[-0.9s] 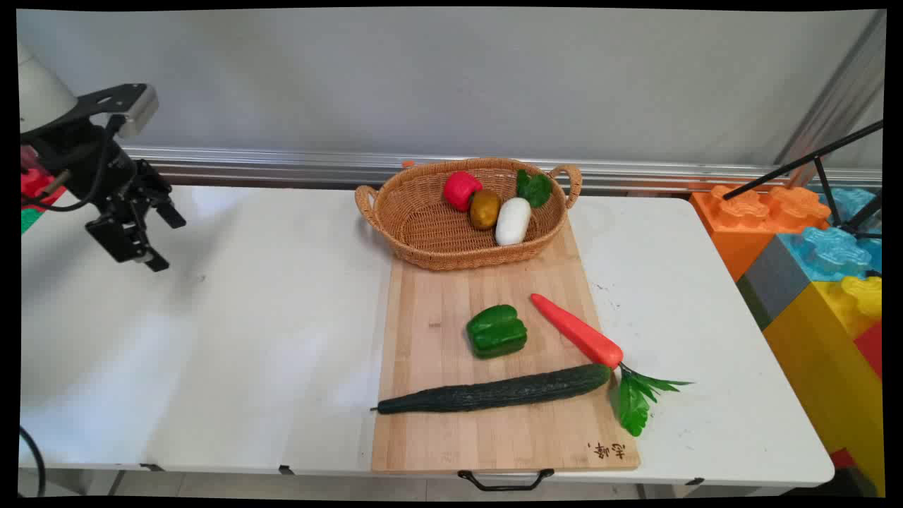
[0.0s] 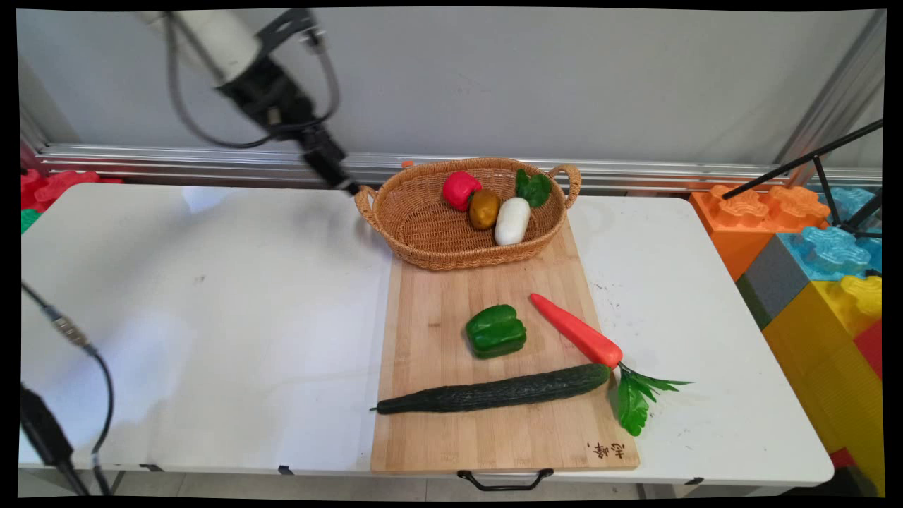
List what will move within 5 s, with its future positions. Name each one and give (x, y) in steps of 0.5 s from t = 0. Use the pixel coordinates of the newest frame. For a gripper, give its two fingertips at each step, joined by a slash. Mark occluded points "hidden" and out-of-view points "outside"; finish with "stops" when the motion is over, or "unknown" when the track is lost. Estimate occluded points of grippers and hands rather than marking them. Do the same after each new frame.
brown potato: (484, 209) (484, 209) (484, 209) (484, 209) (486, 209) (487, 198) (483, 188) (441, 212) (392, 251) (401, 288) (419, 306)
black robot gripper: (354, 190)/(348, 176) (431, 185)/(424, 170) (481, 203)/(484, 189) (502, 215)/(503, 199) (499, 216)/(499, 196) (498, 202)/(499, 184) (492, 191)/(494, 176) (444, 222)/(443, 204) (389, 265)/(385, 246) (398, 303)/(393, 282) (415, 322)/(408, 296)

